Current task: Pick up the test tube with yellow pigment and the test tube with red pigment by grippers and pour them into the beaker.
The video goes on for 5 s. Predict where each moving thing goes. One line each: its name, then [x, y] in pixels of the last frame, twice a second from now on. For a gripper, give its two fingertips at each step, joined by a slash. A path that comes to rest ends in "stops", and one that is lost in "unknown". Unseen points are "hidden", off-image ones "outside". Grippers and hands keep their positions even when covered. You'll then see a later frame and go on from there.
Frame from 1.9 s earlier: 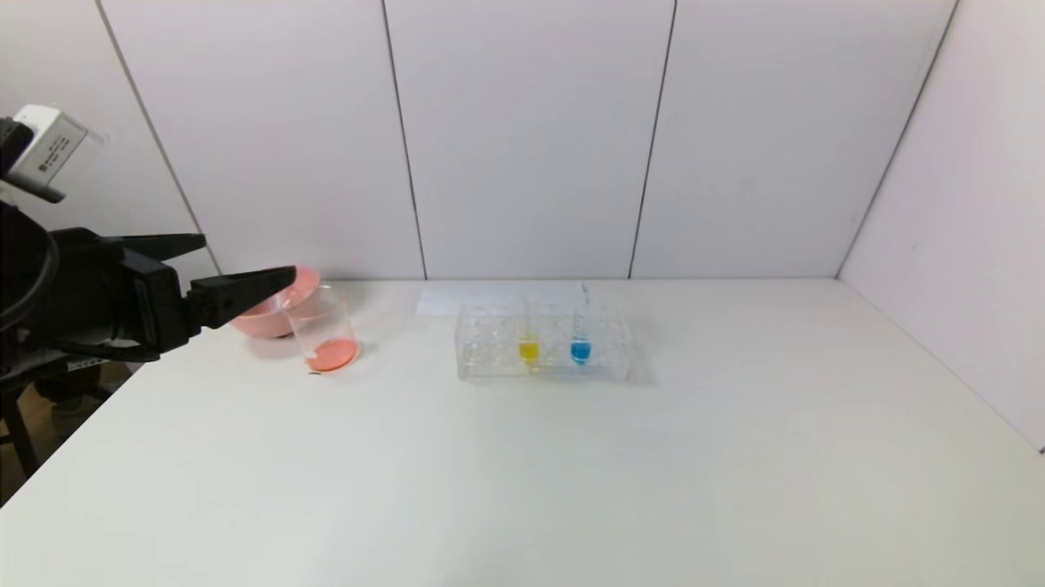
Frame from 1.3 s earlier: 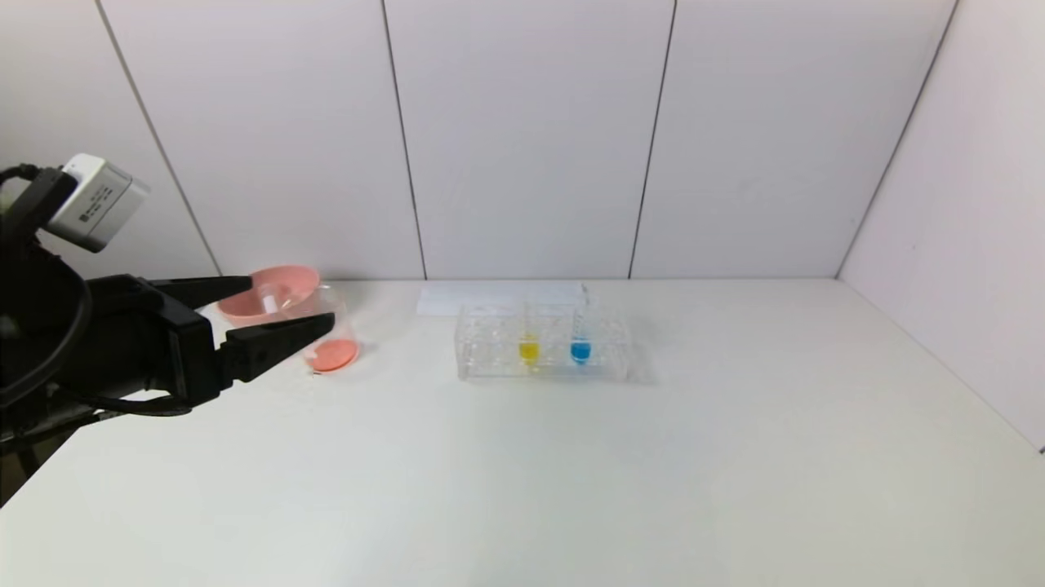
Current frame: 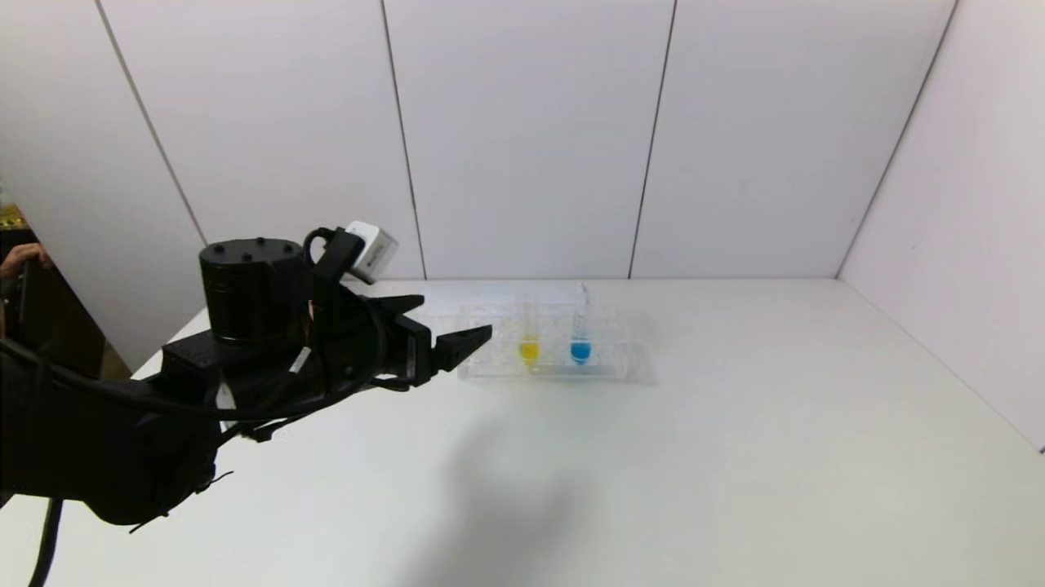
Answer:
robot's left gripper: [422, 304]/[483, 329] [463, 316]/[529, 340] [485, 310]/[553, 330] [493, 304]/[559, 318] [498, 304]/[563, 315] [496, 304]/[561, 314] [500, 306]/[559, 316] [526, 313]/[542, 316] [529, 311]/[544, 314] [528, 295]/[543, 298] [528, 271]/[544, 273]

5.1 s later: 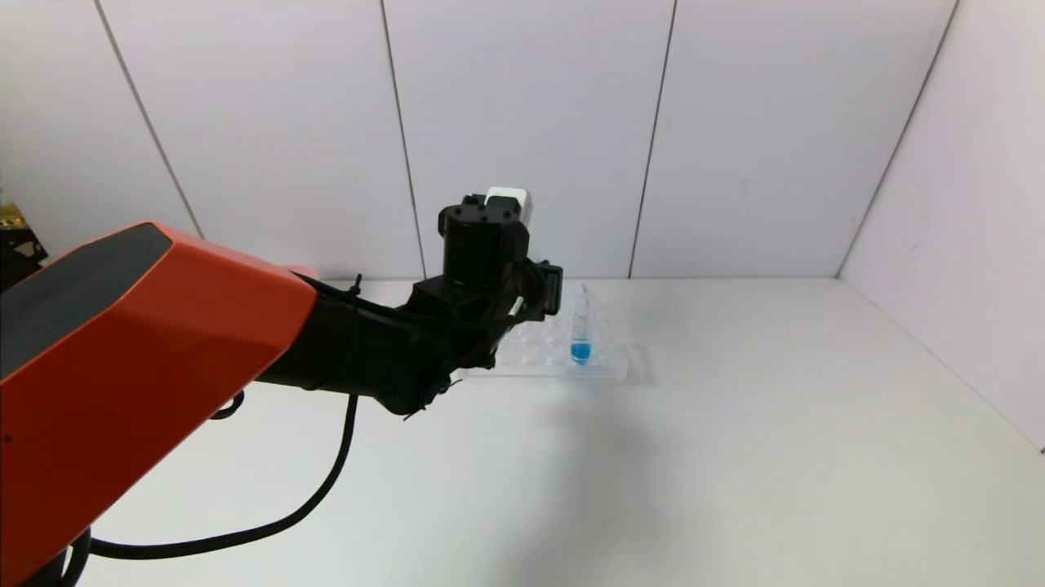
test tube with yellow liquid: hidden hidden [434, 220] [383, 214] [320, 210] [260, 216] [221, 227] [200, 244] [196, 266] [208, 280] [220, 286]
robot's left gripper: [527, 263]/[543, 265] [513, 236]/[531, 239] [450, 206]/[469, 210] [374, 192]/[395, 195] [313, 186]/[333, 188] [254, 197]/[274, 198] [201, 204]/[221, 205] [193, 227]/[212, 227] [191, 249]/[210, 250] [205, 263]/[222, 267] [225, 264]/[240, 269]

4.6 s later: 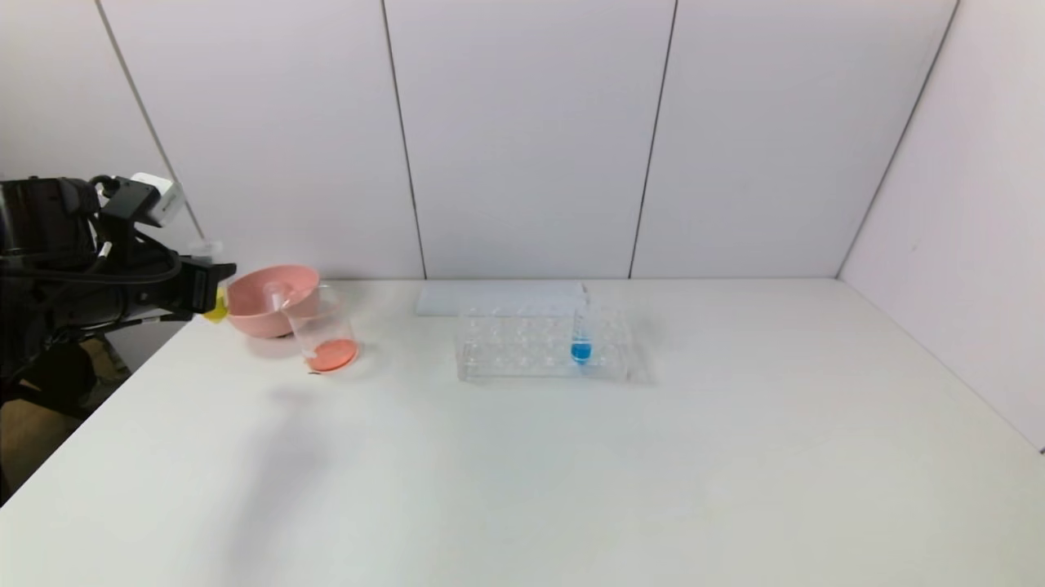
test tube with yellow liquid: [211, 282] [222, 287] [233, 292] [242, 288] [249, 285] stops
robot's left gripper: [210, 263]/[227, 267] [229, 264]/[244, 269] [239, 276]/[252, 283] [249, 271]/[261, 280] [262, 268]/[272, 279] [262, 268]/[270, 281] [263, 271]/[270, 284] [266, 274]/[272, 288] [269, 272]/[275, 286] [270, 271]/[275, 285] [260, 277]/[262, 293]

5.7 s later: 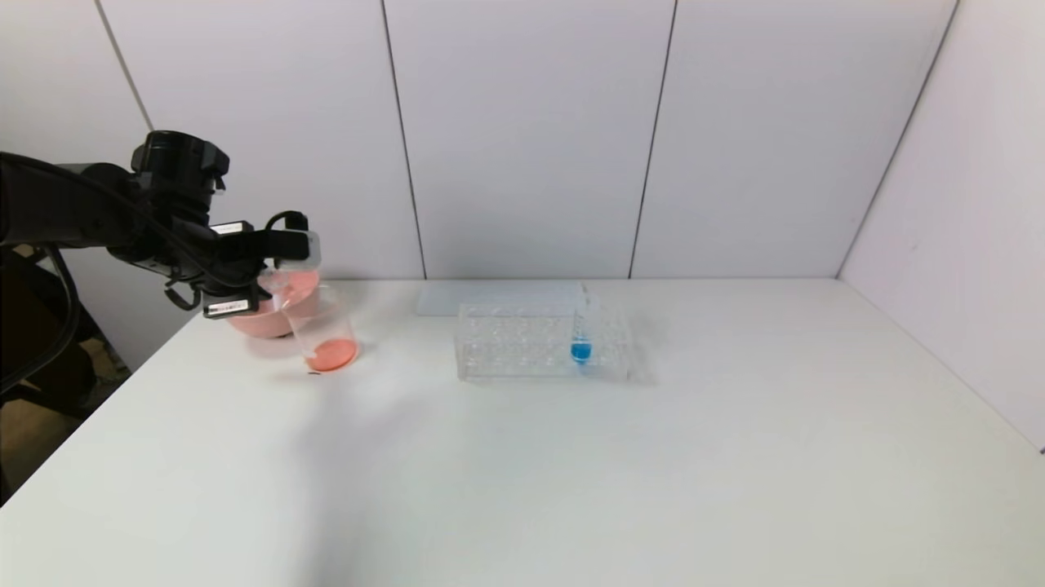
test tube with yellow liquid: [258, 282] [262, 281] [268, 280] [275, 282] [278, 282] [280, 282] [281, 282] [283, 282] [284, 282] [279, 278] [265, 264]
robot's left gripper: [265, 277]/[266, 292] [267, 277]/[268, 293] [268, 276]/[268, 292] [274, 277]/[273, 293] [275, 276]/[274, 291] [275, 275]/[273, 291] [274, 275]/[271, 291] [269, 271]/[266, 287] [269, 271]/[264, 286] [268, 271]/[264, 286] [251, 245]/[250, 262]

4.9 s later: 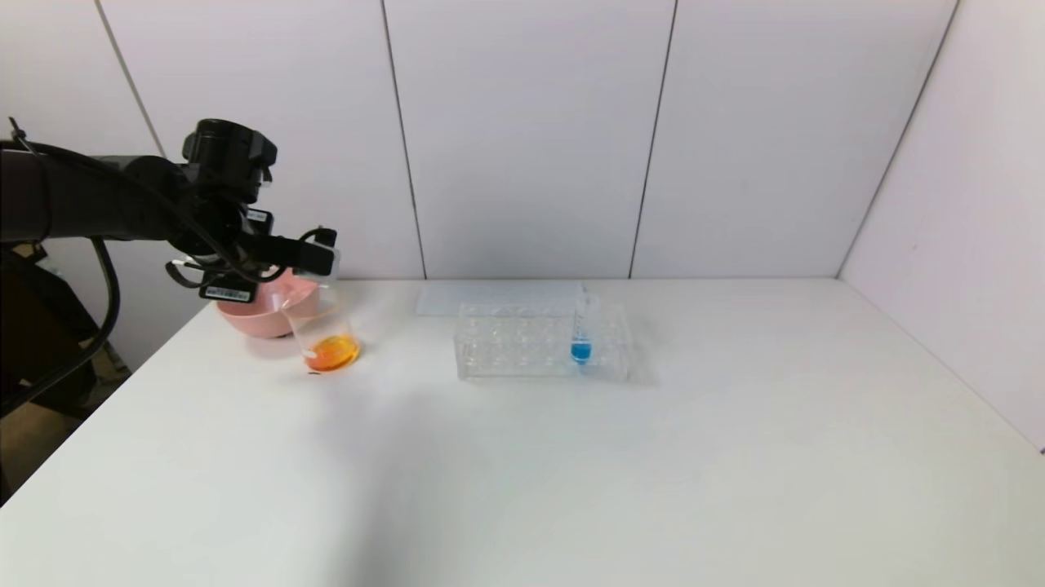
test tube with yellow liquid: [268, 269] [257, 250] [246, 230] [236, 214] [251, 240] [264, 264] [275, 280] [283, 287] stops
robot's left gripper: [256, 260]/[252, 276] [236, 204]/[242, 221] [219, 182]/[235, 193] [239, 188]/[256, 191] [245, 216]/[261, 216] [255, 239]/[270, 238] [270, 253]/[284, 253] [259, 255]/[297, 255] [243, 252]/[305, 252] [202, 227]/[273, 228] [81, 193]/[183, 198]

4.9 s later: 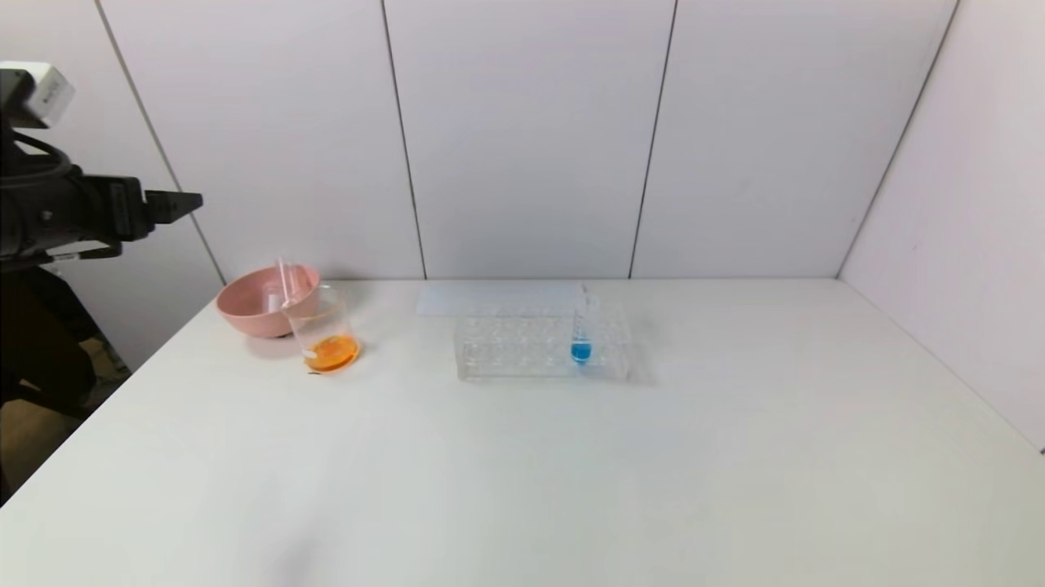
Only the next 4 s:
robot's left gripper: [104, 196]/[200, 201] outside/[93, 247] outside outside outside outside outside outside outside

